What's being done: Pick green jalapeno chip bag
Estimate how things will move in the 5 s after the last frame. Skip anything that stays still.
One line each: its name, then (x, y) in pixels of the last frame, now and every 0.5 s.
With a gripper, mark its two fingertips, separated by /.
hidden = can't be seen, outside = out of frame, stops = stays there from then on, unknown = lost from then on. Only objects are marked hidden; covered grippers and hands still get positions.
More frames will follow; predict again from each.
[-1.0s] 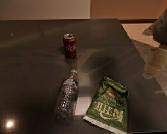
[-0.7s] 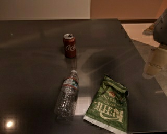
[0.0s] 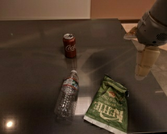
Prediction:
green chip bag: (110, 106) (110, 106) (110, 106) (110, 106) (110, 106) (110, 106) (113, 108) (113, 103) (111, 95) (108, 81) (105, 67)
robot gripper: (125, 38)/(139, 79) (113, 49)/(135, 88) (106, 61)/(134, 99) (105, 66)/(133, 104) (104, 70)/(132, 107) (105, 76)/(124, 103) (108, 82)/(118, 96) (109, 80)/(114, 87) (108, 73)/(110, 78) (106, 60)/(108, 64) (103, 46)/(105, 51)

